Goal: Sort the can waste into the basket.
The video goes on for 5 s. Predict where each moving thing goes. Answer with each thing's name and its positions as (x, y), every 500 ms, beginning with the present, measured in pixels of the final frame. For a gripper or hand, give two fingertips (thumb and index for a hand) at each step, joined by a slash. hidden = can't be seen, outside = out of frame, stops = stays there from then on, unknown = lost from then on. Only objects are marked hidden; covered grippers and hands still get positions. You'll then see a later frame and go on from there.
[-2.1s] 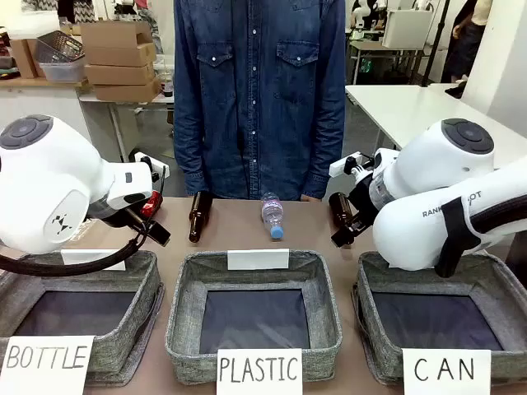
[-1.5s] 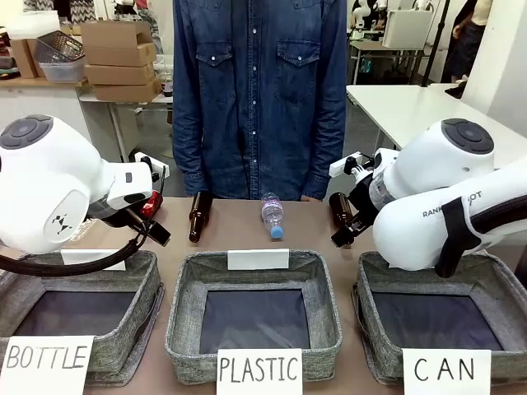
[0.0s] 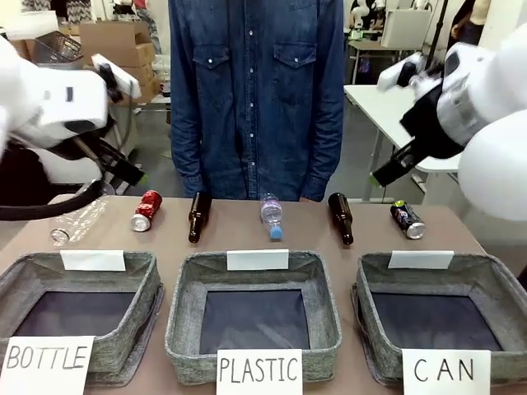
large clear plastic bottle: (82, 211) (82, 211) (82, 211) (82, 211) (90, 203) (99, 193) (161, 140) (222, 87) (248, 124) (251, 221) (253, 318)
hand on the left: outside outside outside outside outside (125, 188)/(83, 181) (165, 140)/(153, 145) (204, 91)/(222, 108) (229, 125)/(247, 146) (244, 213)/(243, 233) (259, 302)/(238, 319)
hand on the right: (301, 205)/(306, 216) (301, 205)/(306, 216) (301, 205)/(306, 216) (301, 205)/(306, 216) (301, 205)/(306, 216) (301, 206)/(306, 216) (302, 206)/(307, 216) (302, 206)/(307, 216) (304, 204)/(309, 214) (306, 202)/(312, 210) (308, 200)/(315, 206)
robot's left gripper: (143, 179)/(113, 152) (127, 201)/(122, 187) (38, 143)/(53, 164) (2, 80)/(29, 116) outside/(25, 114) stops
robot's right gripper: (407, 153)/(375, 177) (404, 149)/(375, 157) (449, 146)/(446, 108) (494, 148)/(492, 102) (484, 152)/(482, 106) (469, 173)/(433, 155) (472, 179)/(432, 168) (460, 186)/(422, 182) (426, 211)/(394, 208) (425, 222)/(393, 220) (410, 225)/(401, 224)

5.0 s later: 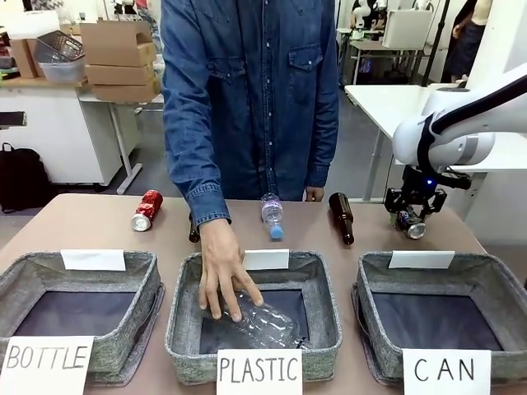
black can: (408, 220) (405, 218) (411, 206) (430, 192) (442, 210) (444, 250) (446, 290) (447, 315) stops
brown glass bottle: (342, 216) (342, 216) (342, 216) (342, 216) (342, 216) (342, 216) (342, 216) (324, 187) (279, 114) (249, 67) (240, 58)
hand on the left: (259, 302)/(238, 319) (229, 205)/(215, 218) outside outside outside outside outside outside outside outside outside
hand on the right: (308, 200)/(315, 206) (307, 202)/(313, 210) (297, 203)/(303, 212) (292, 202)/(298, 211) (298, 204)/(307, 211) (310, 209)/(324, 214) (321, 214)/(340, 217) (316, 186)/(329, 191) (285, 111)/(278, 125) (268, 79)/(251, 97) (270, 111)/(260, 128)
robot's right gripper: (410, 225)/(401, 224) (406, 227)/(401, 227) (411, 224)/(398, 224) (441, 180)/(426, 179) (448, 237)/(443, 247) (448, 230)/(449, 245) (453, 237)/(456, 257) (456, 228)/(460, 260) (455, 250)/(448, 264) (477, 239)/(474, 208) (479, 202)/(497, 152)

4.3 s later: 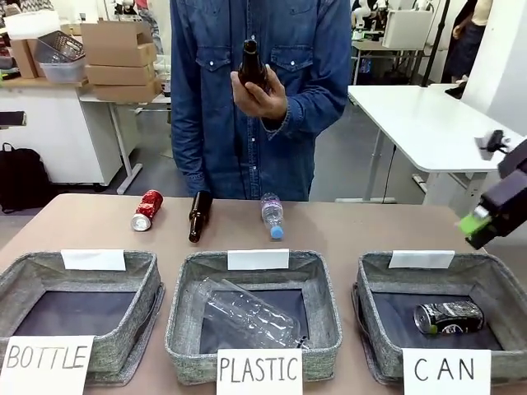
brown glass bottle: (253, 70) (244, 61) (235, 53) (225, 44) (151, 113) (71, 292) (70, 303) (69, 308) stops
hand on the left: outside outside outside (236, 53)/(247, 62) (171, 102)/(163, 137) (92, 282)/(53, 307) (99, 259)/(53, 283) (174, 185)/(159, 197) outside outside outside
hand on the right: (267, 66)/(247, 85) (269, 98)/(256, 115) (272, 130)/(265, 146) (280, 174)/(281, 187) (309, 199)/(314, 204) (306, 198)/(311, 202) (303, 198)/(308, 203) (298, 201)/(303, 209) (291, 200)/(297, 208) stops
robot's left gripper: outside/(24, 115) outside/(24, 115) outside/(24, 116) outside/(24, 116) outside/(24, 116) outside/(7, 114) outside outside (35, 115)/(17, 136) (147, 159)/(115, 162) (146, 161)/(114, 164)
robot's right gripper: (470, 247)/(460, 235) (481, 209)/(497, 161) (476, 213)/(489, 165) stops

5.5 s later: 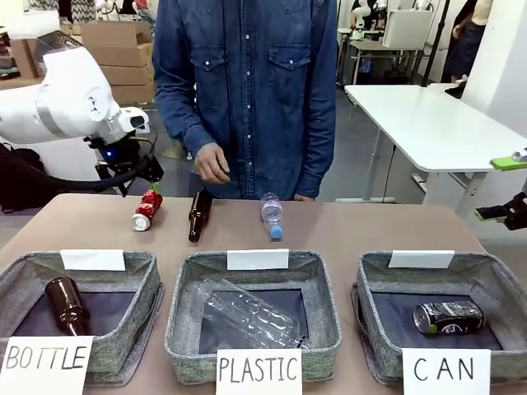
brown glass bottle: (199, 215) (199, 215) (226, 144) (235, 67) (216, 68) (125, 228) (107, 304) stops
hand on the left: (228, 171)/(228, 181) (214, 212)/(199, 216) (228, 122)/(221, 158) (221, 66)/(231, 72) (200, 65)/(208, 72) (135, 209)/(118, 231) (125, 277)/(120, 298) (144, 226)/(136, 237) (216, 173)/(214, 183) (203, 192)/(199, 203) (198, 199)/(193, 211)
robot's left gripper: (159, 194)/(128, 195) (129, 156)/(101, 166) (55, 133)/(48, 160) (70, 128)/(66, 155) outside outside outside outside (23, 100)/(20, 133) (132, 154)/(108, 168) (165, 200)/(136, 204)

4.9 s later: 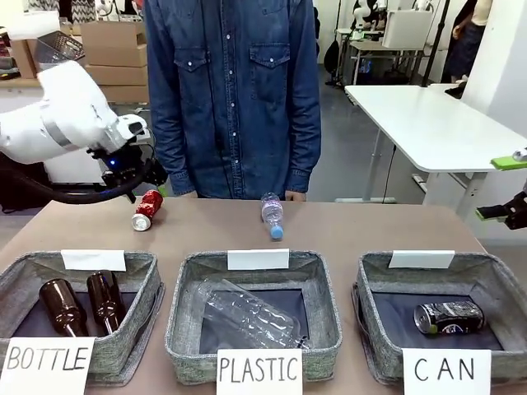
red can: (147, 210) (147, 210) (142, 205) (138, 200) (133, 195) (71, 155) (30, 188) (33, 185) (184, 196) (335, 207) (384, 242)
small plastic bottle with blue cap: (273, 215) (273, 215) (268, 166) (264, 118) (259, 69) (260, 100) (275, 281) (279, 297) (280, 299) stops
hand on the left: (197, 199)/(192, 211) (202, 200)/(197, 211) (205, 201)/(200, 212) (208, 201)/(203, 213) (211, 202)/(206, 213) (209, 202)/(204, 213) (207, 200)/(202, 211) (207, 198)/(203, 211) outside outside outside
hand on the right: (287, 199)/(292, 207) (287, 199)/(296, 206) (283, 158)/(284, 165) (280, 116)/(272, 123) (277, 75)/(260, 82) (276, 100)/(268, 118) (279, 258)/(289, 274) (271, 300)/(287, 313) outside outside outside
robot's left gripper: (165, 193)/(136, 199) (160, 204)/(129, 207) (154, 215)/(144, 216) (148, 211)/(147, 212) (146, 197)/(131, 199) (92, 155)/(82, 157) (45, 192)/(49, 185) (50, 188)/(51, 182) (147, 182)/(150, 168) (347, 231)/(349, 202) (426, 248)/(425, 225)
robot's right gripper: (480, 214)/(493, 166) (480, 214)/(493, 166) (480, 214)/(493, 166) (480, 214)/(493, 166) (480, 214)/(493, 166) (480, 213)/(493, 166) (480, 213)/(494, 166) (480, 213)/(494, 166) (515, 197)/outside outside outside

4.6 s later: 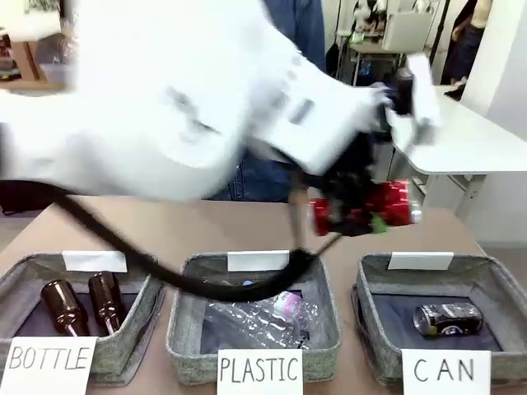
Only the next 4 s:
red can: (365, 209) (389, 250) (414, 291) (435, 325) (442, 334) stops
black can: (449, 318) (449, 318) (449, 318) (448, 311) (446, 304) stops
hand on the right: outside outside outside (310, 202)/(315, 211) (306, 202)/(312, 211) (296, 200)/(302, 209) (289, 199)/(295, 206) (284, 199)/(290, 205) (281, 198)/(287, 205)
robot's left gripper: (377, 226)/(377, 198) (439, 262)/(437, 239) (472, 292)/(466, 265) (473, 290)/(466, 252) (455, 278)/(448, 236) (330, 215)/(323, 184) (147, 171)/(135, 166) (83, 147)/(96, 174) (96, 150)/(104, 172)
robot's right gripper: outside outside outside outside outside outside (486, 175)/(483, 122) (436, 115)/(450, 50) (436, 123)/(448, 57)

